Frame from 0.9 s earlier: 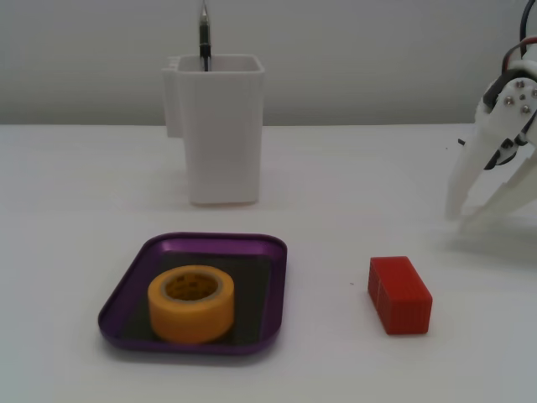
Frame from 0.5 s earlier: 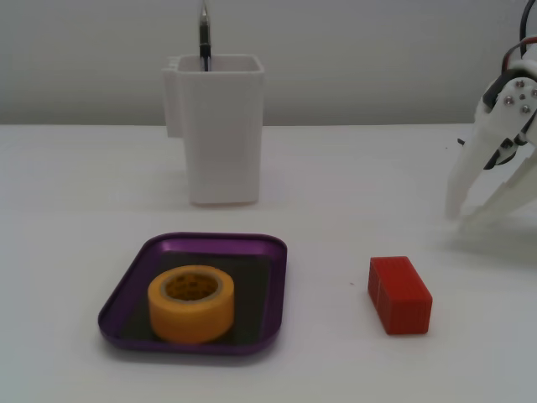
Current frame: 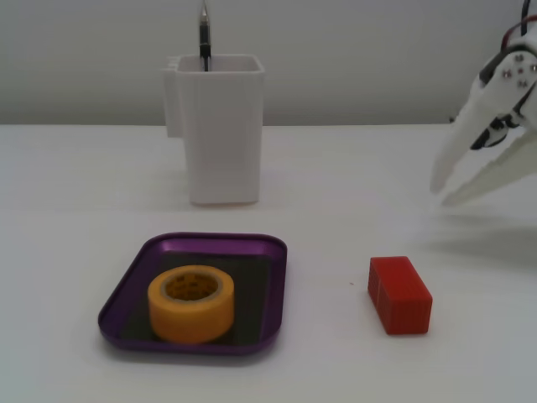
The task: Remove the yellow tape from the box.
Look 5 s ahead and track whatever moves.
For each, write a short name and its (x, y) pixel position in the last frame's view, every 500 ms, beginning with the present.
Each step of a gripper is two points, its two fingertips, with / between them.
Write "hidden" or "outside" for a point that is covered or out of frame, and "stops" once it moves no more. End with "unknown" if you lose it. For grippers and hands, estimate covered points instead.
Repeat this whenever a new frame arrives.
yellow tape roll: (191, 304) (191, 304) (191, 304) (191, 304) (191, 304) (191, 304) (191, 304) (194, 305) (201, 279) hidden (300, 61)
white robot gripper: (435, 192)/(445, 203) (427, 81)/(435, 96) (343, 138)/(368, 147) (259, 195)/(301, 198) (208, 246)/(262, 244) (202, 269)/(258, 266) (186, 268)/(243, 266) (200, 299)/(255, 299) (218, 278)/(252, 280) outside (315, 61)/(335, 74)

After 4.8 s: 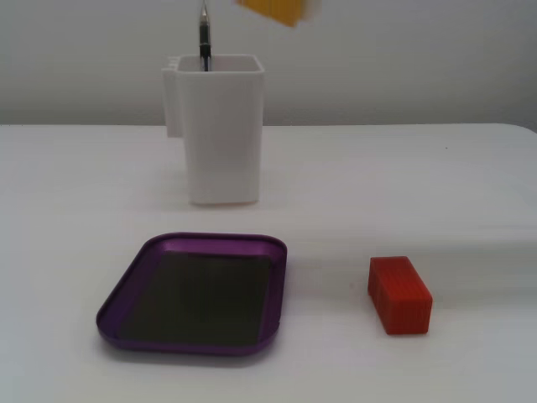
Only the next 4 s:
yellow tape roll: (274, 2) (340, 149) (367, 229) (367, 244) stops
white robot gripper: (290, 2)/(308, 17) (353, 150)/(376, 161) (380, 229)/(405, 234) (367, 214)/(404, 219) (386, 127)/(425, 153) (421, 109)/(455, 148) (427, 212)/(466, 236) (438, 217)/(466, 236) (454, 224)/(466, 236)

